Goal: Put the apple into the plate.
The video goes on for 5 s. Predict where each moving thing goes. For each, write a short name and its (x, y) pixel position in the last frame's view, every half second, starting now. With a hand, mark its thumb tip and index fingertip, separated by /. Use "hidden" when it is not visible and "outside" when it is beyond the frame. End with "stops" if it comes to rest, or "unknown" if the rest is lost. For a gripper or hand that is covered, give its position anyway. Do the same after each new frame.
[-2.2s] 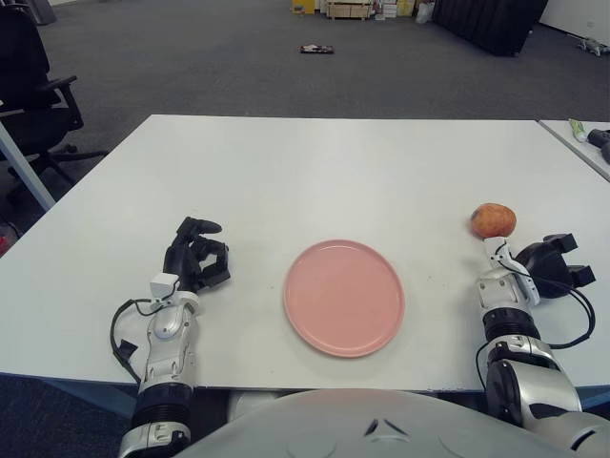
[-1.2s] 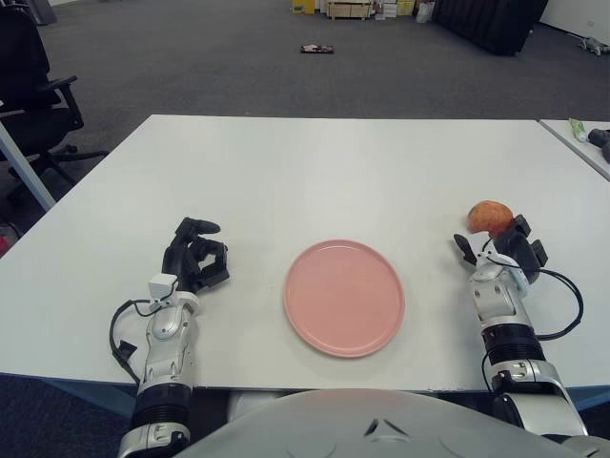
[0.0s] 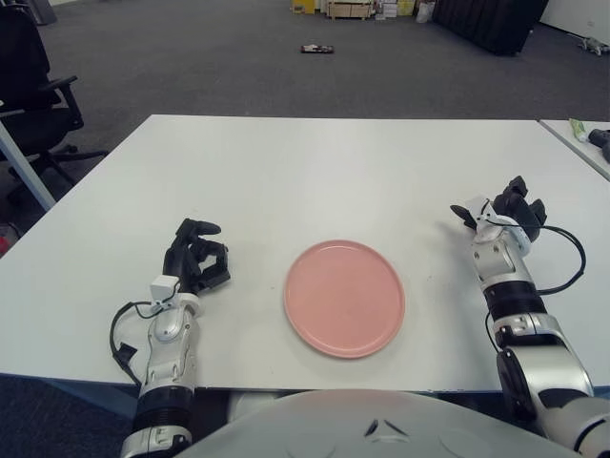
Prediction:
red-yellow apple: (489, 219) (489, 219) (489, 219) (489, 219) (489, 219) (490, 219) (492, 219) (493, 219) (488, 214) (478, 206) (467, 204)
right robot hand: (452, 206)/(518, 177) (452, 209)/(515, 184) (455, 210)/(518, 188) (457, 210)/(518, 188) (459, 211)/(514, 191) (462, 212)/(510, 195) (465, 213)/(507, 198) (469, 215)/(503, 201) (474, 205)/(502, 195) (481, 189)/(502, 185) (497, 174)/(506, 176)

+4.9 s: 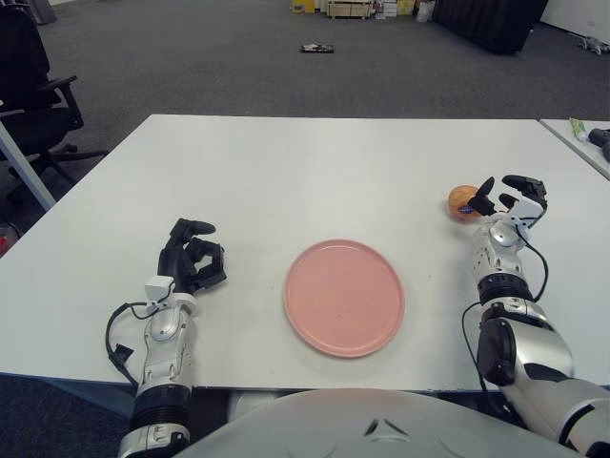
red-yellow apple: (466, 203) (475, 206) (482, 210) (480, 209) stops
right robot hand: (492, 177)/(503, 179) (507, 165)/(513, 165) (501, 160)/(504, 159) (478, 172)/(492, 162) (454, 198)/(494, 168) (445, 212)/(496, 175) (447, 218)/(499, 183) (450, 218)/(501, 188) (453, 214)/(502, 191) (453, 215)/(498, 197) (453, 216)/(495, 198)

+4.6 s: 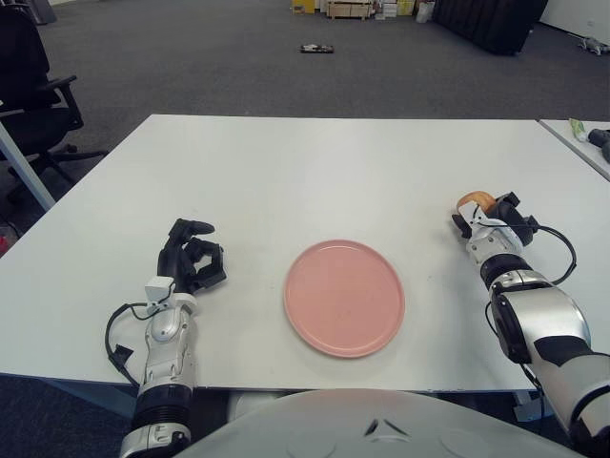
red-yellow apple: (478, 209) (476, 208) (475, 207) (473, 200) (469, 183) (441, 176) (389, 190) (352, 219) (335, 245) (334, 263) (342, 273)
right robot hand: (453, 216)/(498, 198) (453, 216)/(494, 197) (453, 216)/(491, 196) (450, 210)/(487, 188) (445, 195)/(483, 170) (419, 192)/(452, 157) (373, 214)/(390, 165) (345, 247)/(344, 192) (335, 275)/(323, 221) (339, 292)/(319, 242) (350, 302)/(325, 250)

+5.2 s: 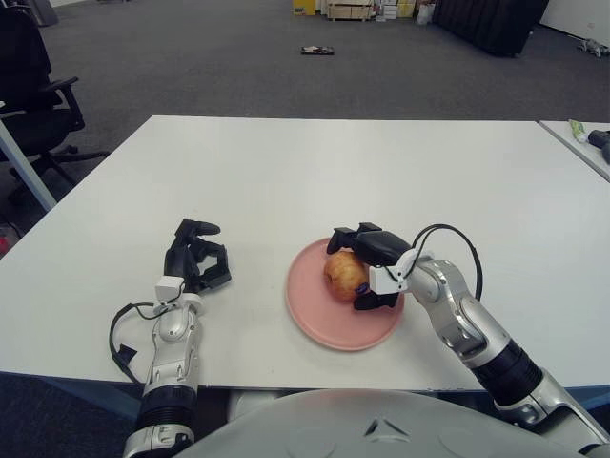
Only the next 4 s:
right robot hand: (355, 305)/(329, 251) (361, 311)/(331, 232) (368, 302)/(339, 211) (376, 259)/(376, 173) (408, 221)/(412, 169) (432, 232)/(435, 216) (430, 242)/(431, 234) (426, 249)/(427, 241) (425, 252)/(426, 245)

